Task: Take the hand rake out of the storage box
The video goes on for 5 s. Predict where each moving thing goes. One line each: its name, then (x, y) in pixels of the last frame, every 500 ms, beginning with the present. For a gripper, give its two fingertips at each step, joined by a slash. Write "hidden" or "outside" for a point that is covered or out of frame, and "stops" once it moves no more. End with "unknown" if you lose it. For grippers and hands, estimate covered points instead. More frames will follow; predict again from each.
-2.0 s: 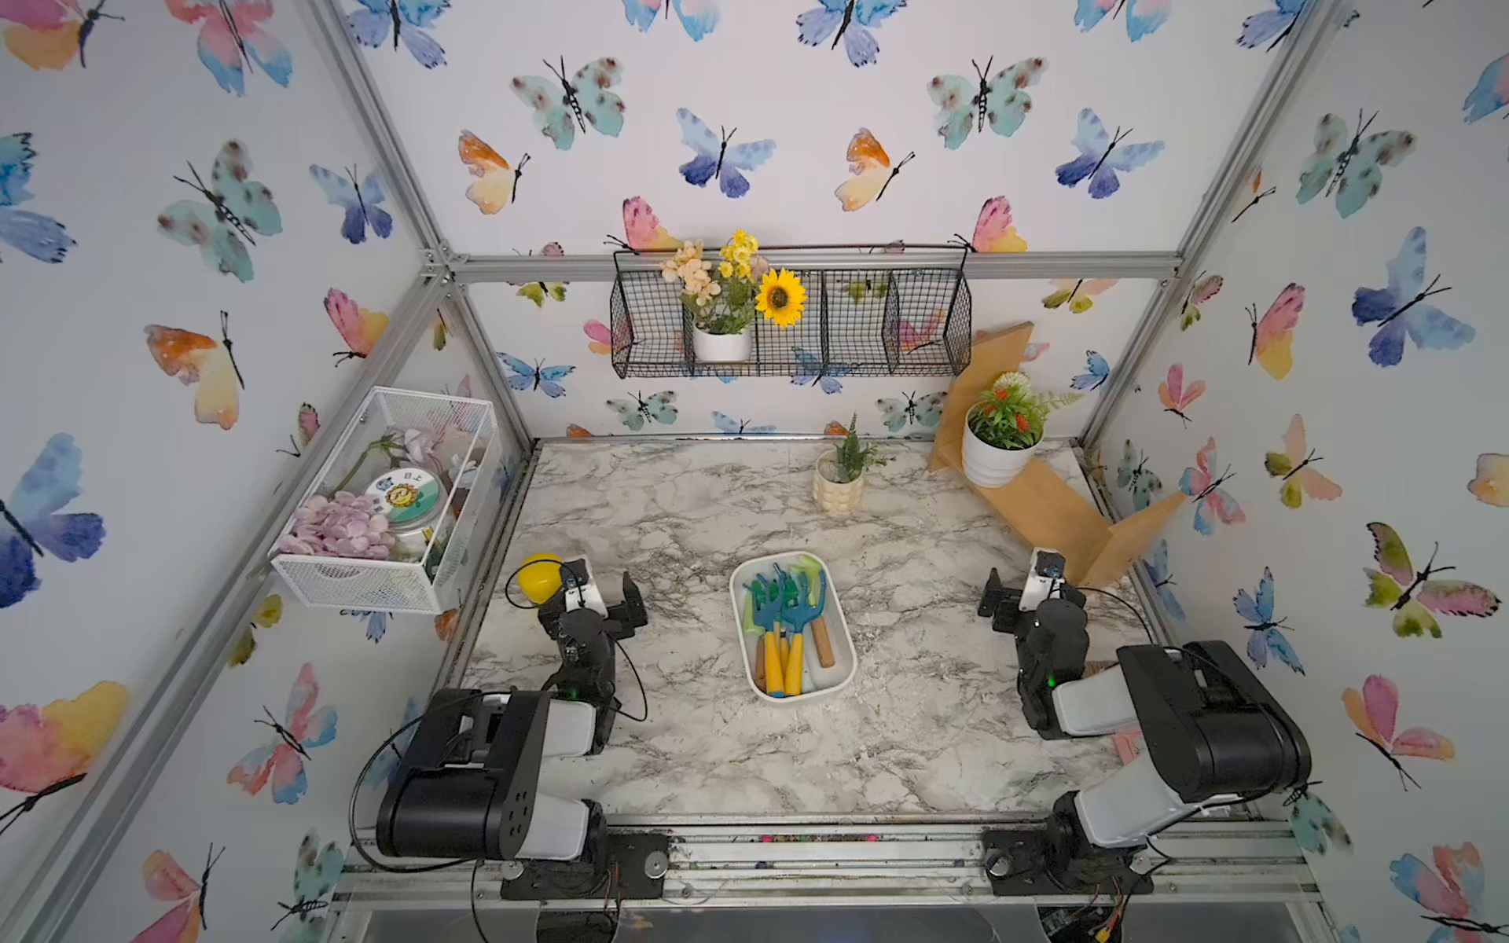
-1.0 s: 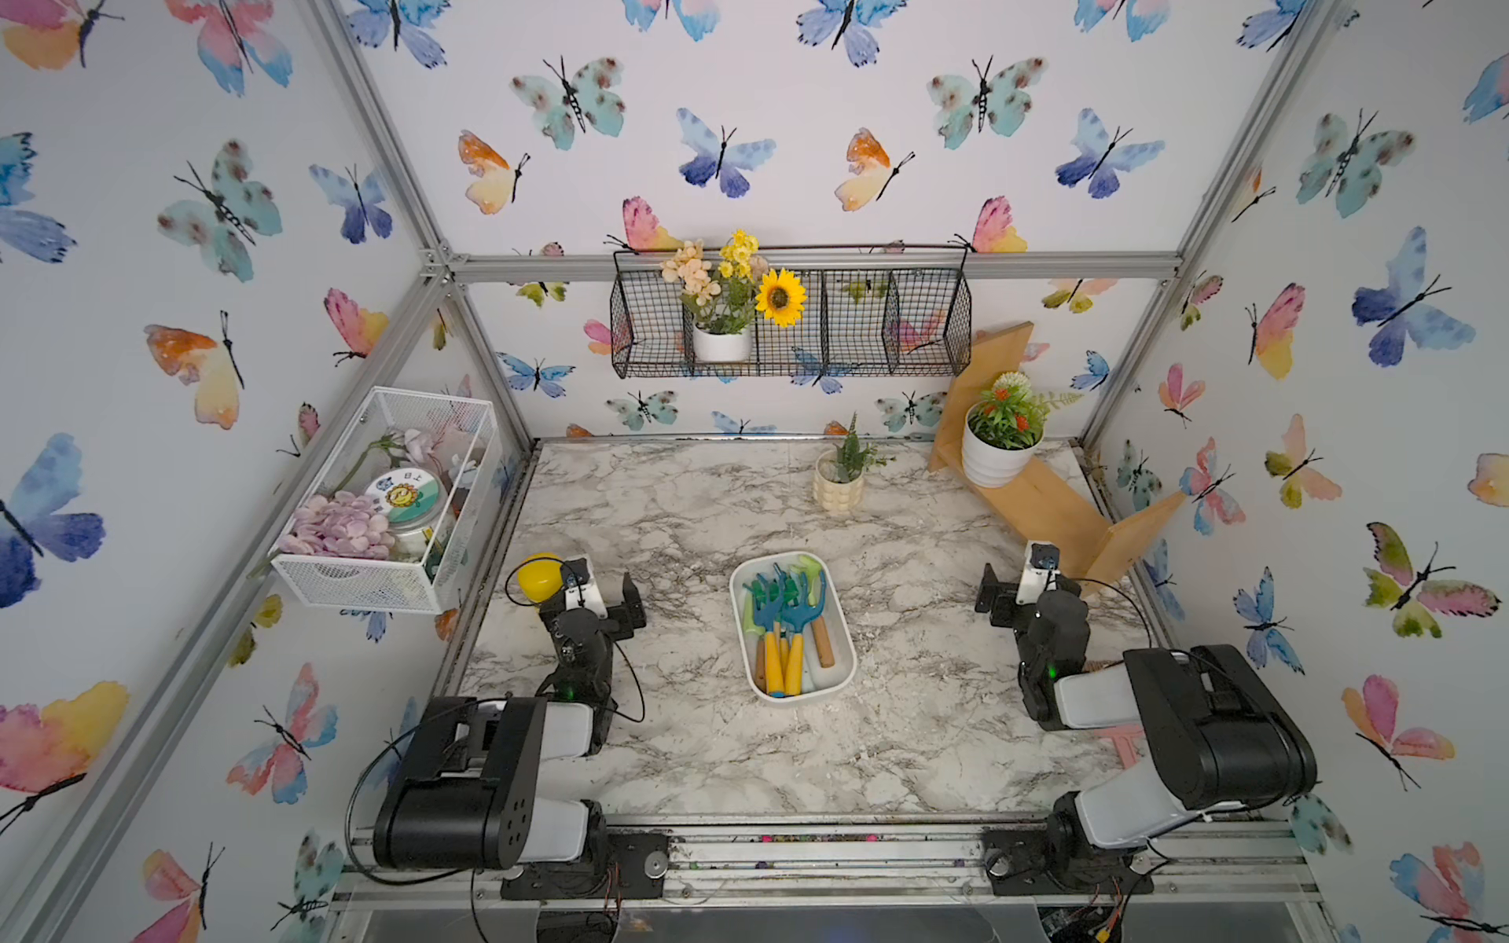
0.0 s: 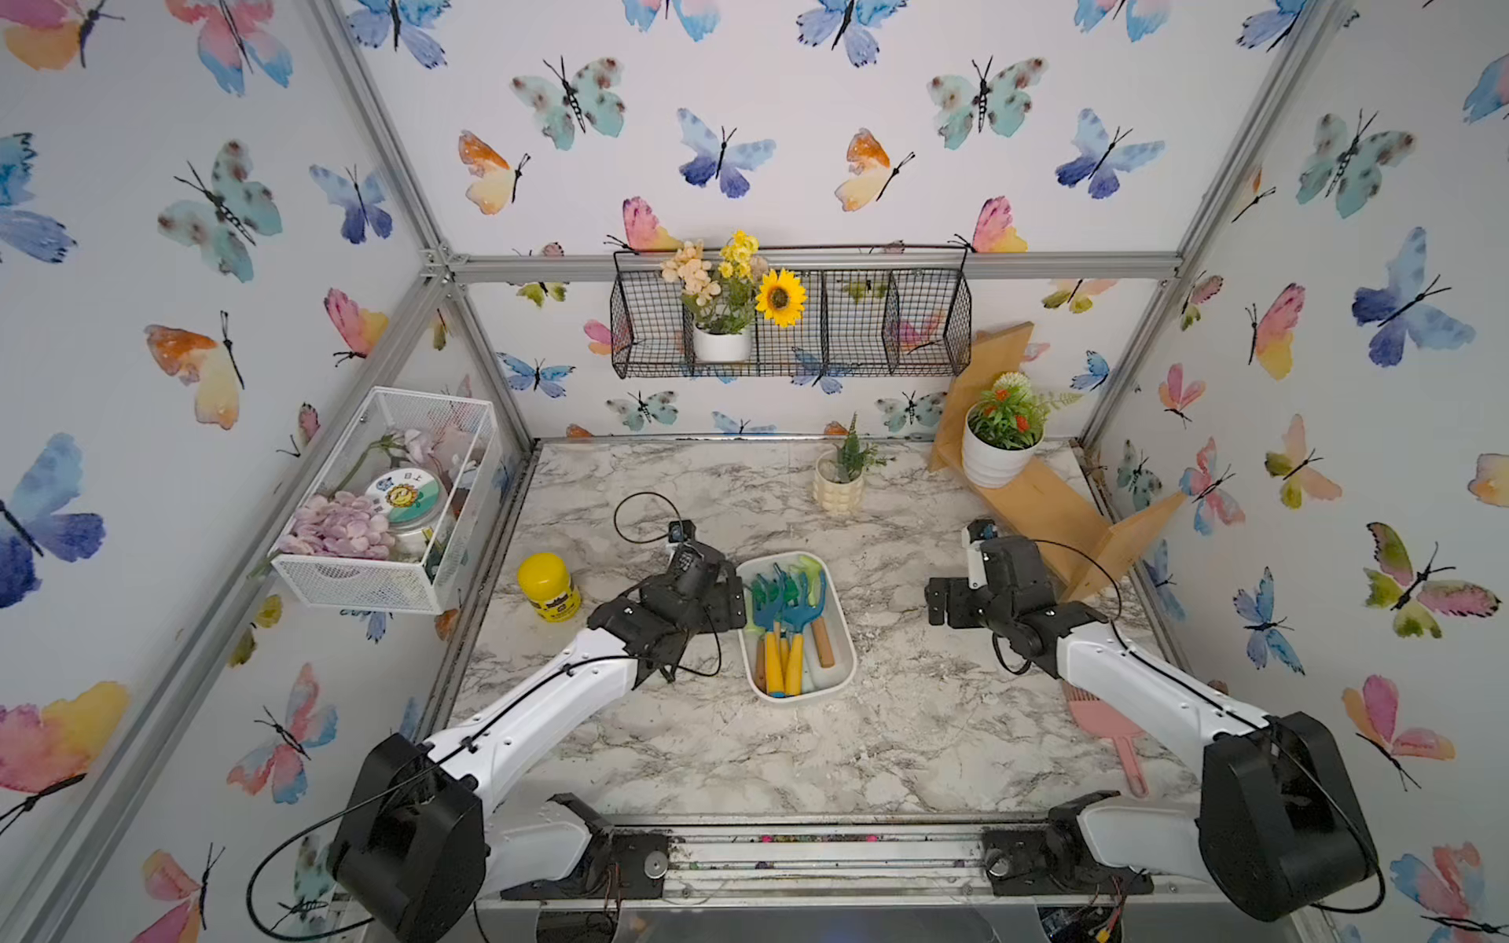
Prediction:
blue hand rake with yellow handle: (769, 632) (769, 632) (769, 632) (770, 632) (771, 630) (775, 612) (730, 600) (689, 610) (706, 614) stops
robot's left gripper: (676, 598)/(736, 594) (735, 667)/(786, 665) (758, 654)/(789, 652) (761, 649)/(783, 648) (765, 651)/(779, 649) (770, 627)/(784, 626) (708, 594)/(722, 592) (675, 629)/(688, 629) (703, 633)/(716, 634) (693, 633)/(717, 634) (767, 606)/(792, 607)

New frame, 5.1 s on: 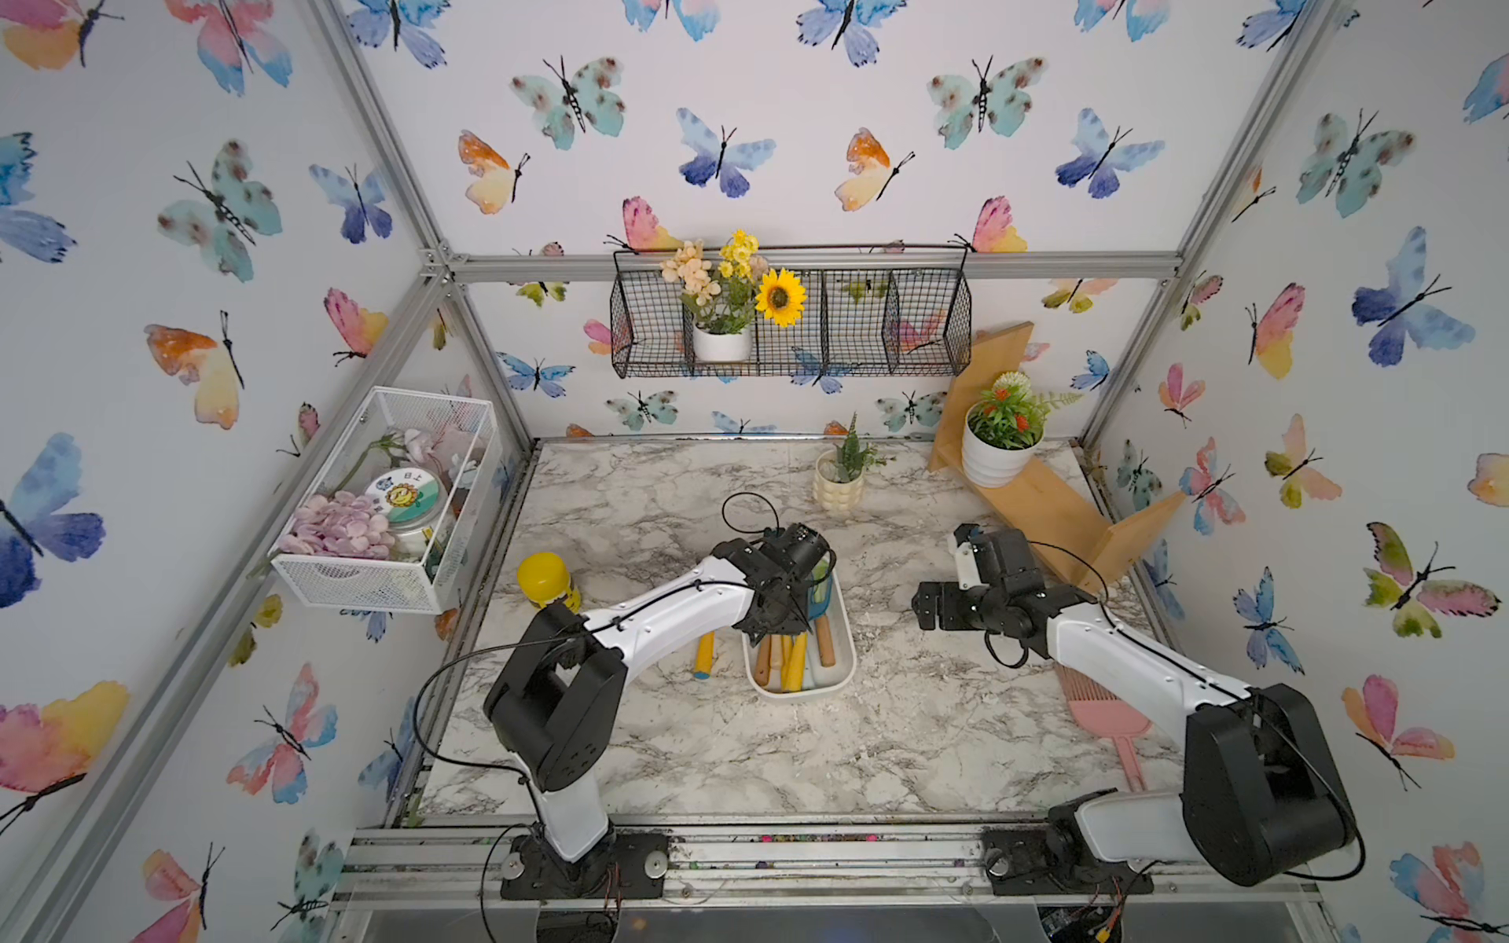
dark green rake with wooden handle: (776, 618) (776, 618) (776, 614) (747, 588) (701, 598) (662, 613) stops
robot's left gripper: (764, 618)/(788, 619) (763, 619)/(784, 618) (772, 623)/(782, 623) (770, 596)/(781, 596) (659, 605)/(670, 604) (656, 627)/(667, 627) (655, 628)/(666, 628) (643, 630)/(665, 629) (735, 614)/(763, 614) (776, 636)/(800, 638) (785, 646)/(804, 648)

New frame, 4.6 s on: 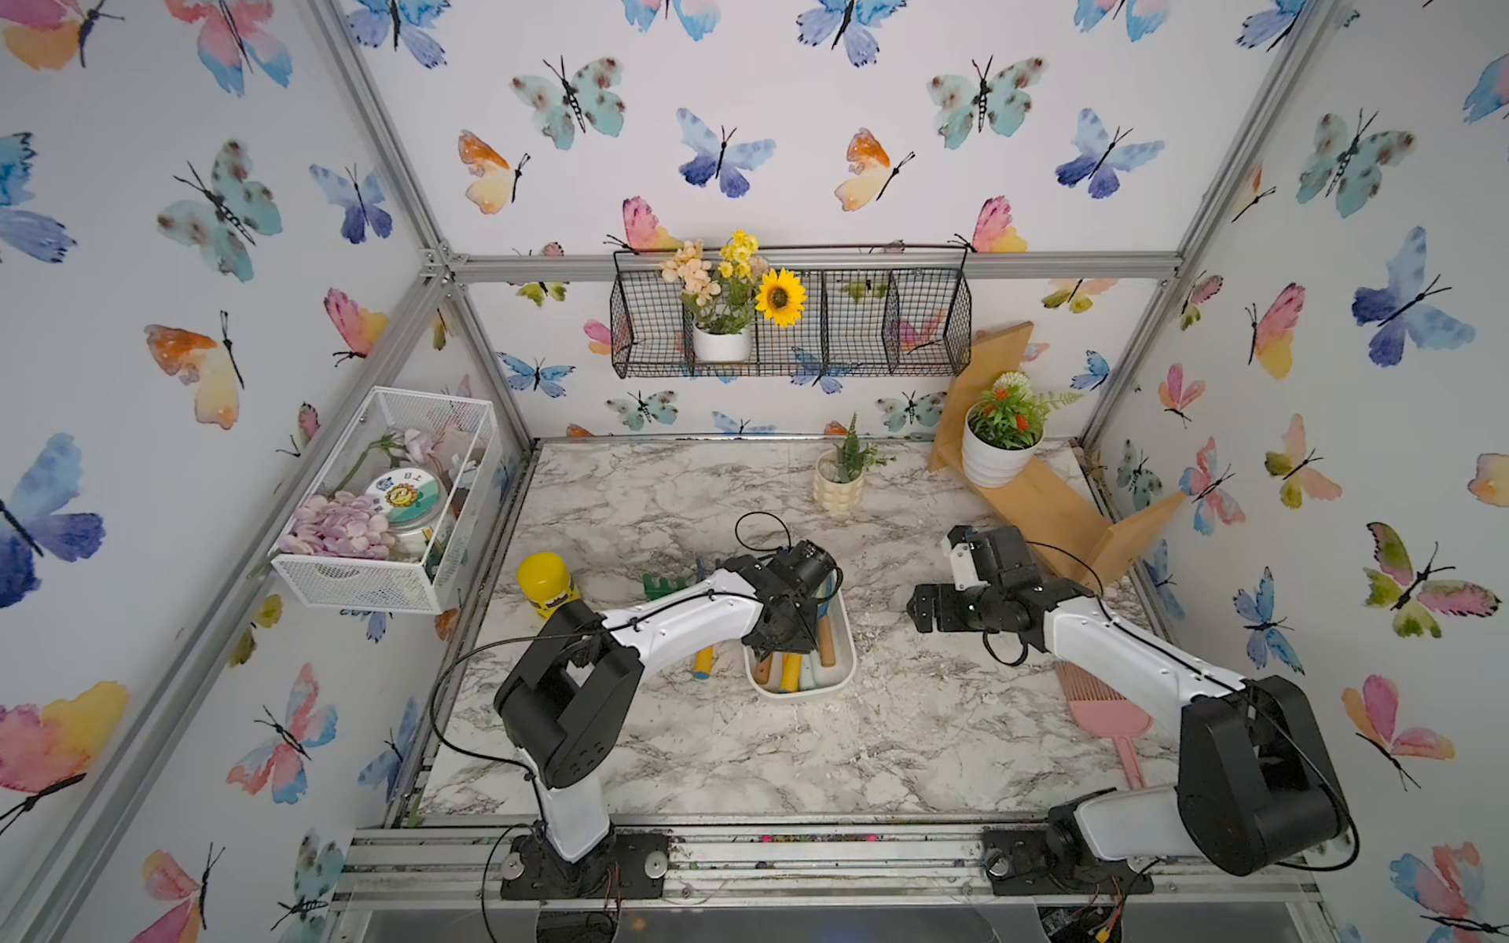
teal hand rake with yellow handle: (797, 632) (796, 630) (795, 628) (781, 614) (714, 590) (633, 587) (617, 593) (615, 603) (613, 612) stops
robot's left gripper: (778, 639)/(802, 640) (788, 646)/(803, 648) (792, 640)/(804, 641) (787, 625)/(799, 626) (687, 592)/(699, 592) (615, 595)/(628, 595) (602, 605)/(614, 605) (600, 615)/(612, 615) (602, 624)/(614, 624) stops
robot's right gripper: (909, 606)/(962, 605) (909, 607)/(962, 606) (911, 613)/(963, 612) (912, 612)/(965, 611) (912, 613)/(965, 611) (904, 604)/(954, 600) (896, 591)/(946, 586) stops

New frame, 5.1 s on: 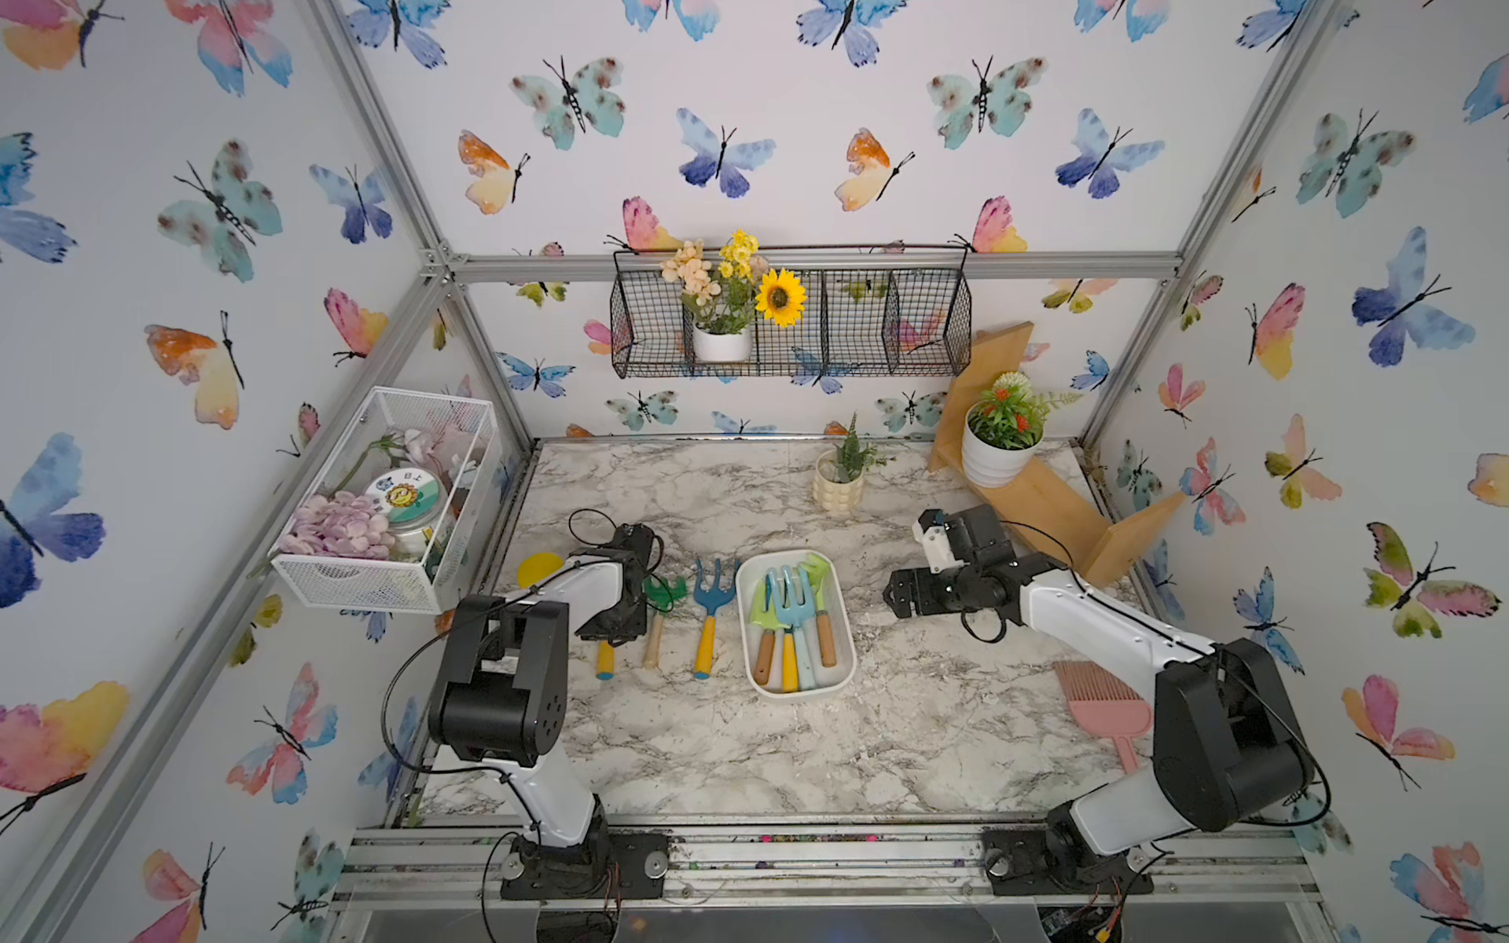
robot's left gripper: (595, 633)/(618, 633) (626, 605)/(652, 601) (688, 616)/(712, 611) stops
robot's right gripper: (884, 594)/(933, 589) (843, 591)/(889, 582) (805, 623)/(835, 615) (799, 628)/(818, 623) (788, 628)/(806, 623) (787, 634)/(804, 630) (788, 634)/(798, 632) (789, 620)/(793, 620) (783, 628)/(802, 624) (787, 640)/(802, 637) (790, 625)/(802, 623)

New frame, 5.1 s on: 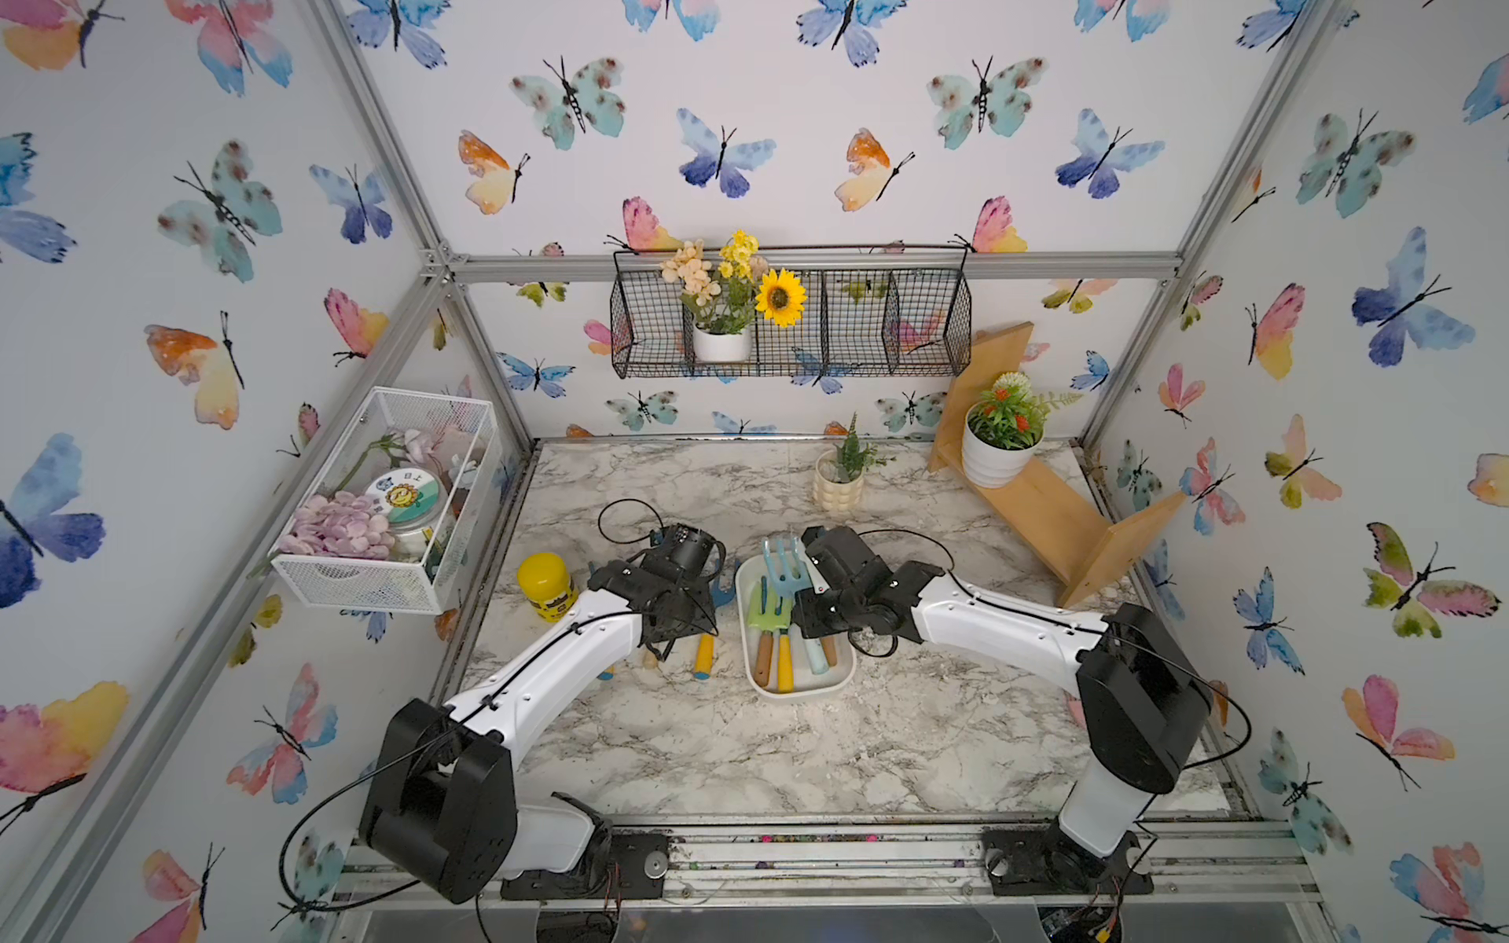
light blue hand fork: (797, 594) (823, 583) (857, 586) (867, 598) (863, 606) stops
robot's right gripper: (791, 614)/(803, 612) (827, 593)/(839, 592) (870, 593)/(882, 592) (865, 612)/(876, 611) (861, 620)/(871, 620) (857, 623)/(868, 623) (851, 620)/(868, 620) (852, 617)/(875, 618) (851, 569)/(877, 569) (814, 594)/(841, 589) (807, 610)/(834, 605)

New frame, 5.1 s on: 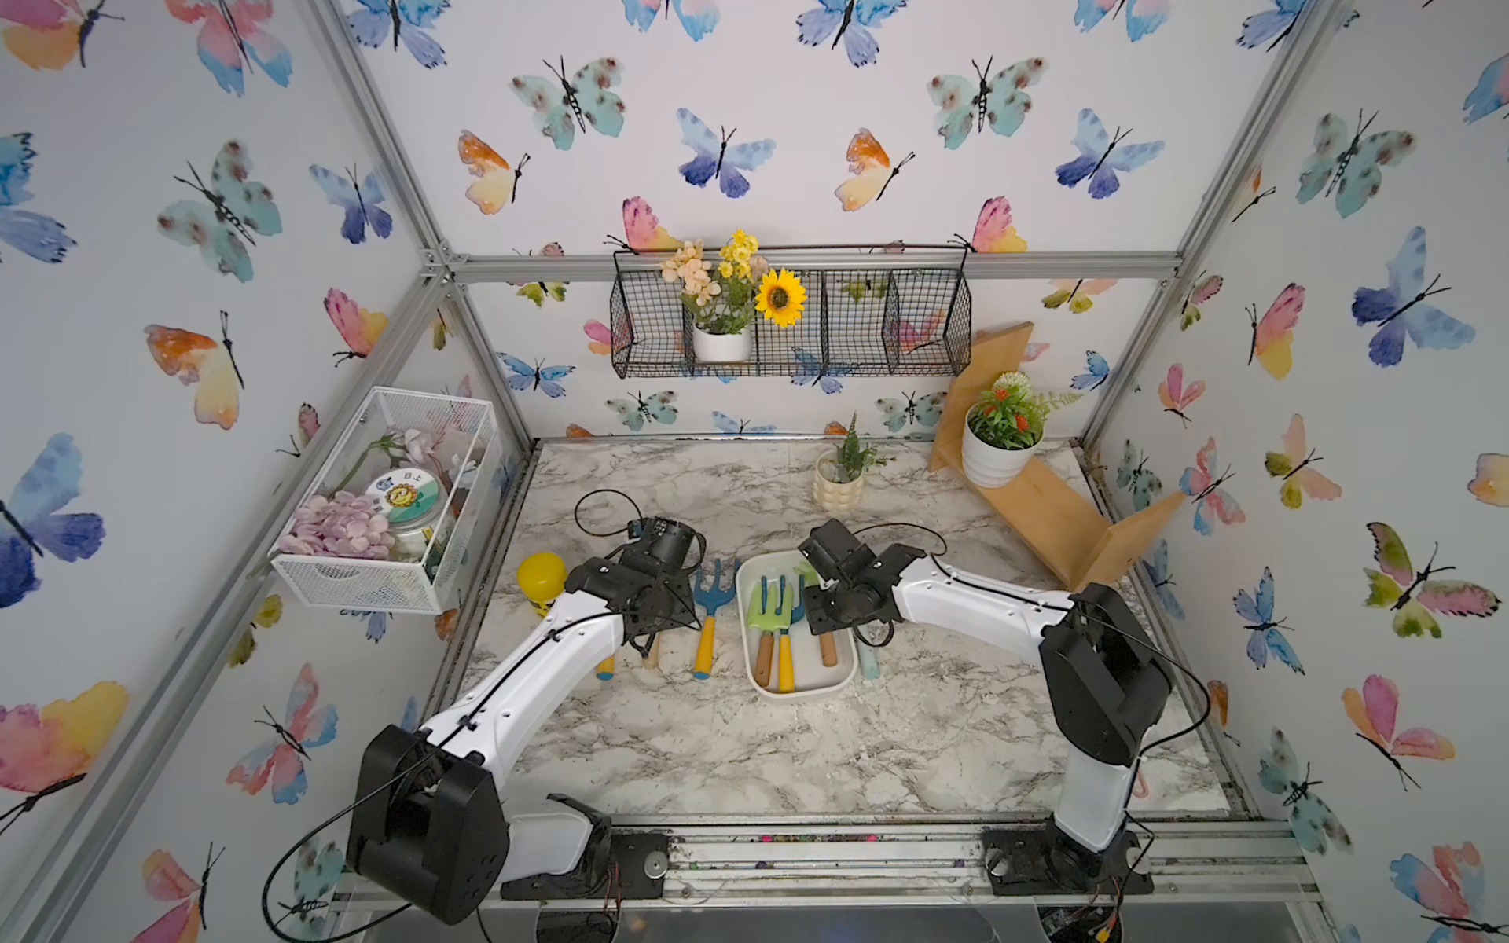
lime green rake with wooden handle: (818, 606) (818, 606) (814, 608) (812, 602) (809, 587) (876, 569) (908, 581) (909, 599) (904, 604) stops
robot's right gripper: (807, 612)/(833, 606) (796, 606)/(822, 601) (802, 611)/(818, 609) (802, 608)/(815, 606) (797, 586)/(810, 584) (866, 557)/(876, 557) (906, 588)/(915, 589) (901, 608)/(909, 610) stops

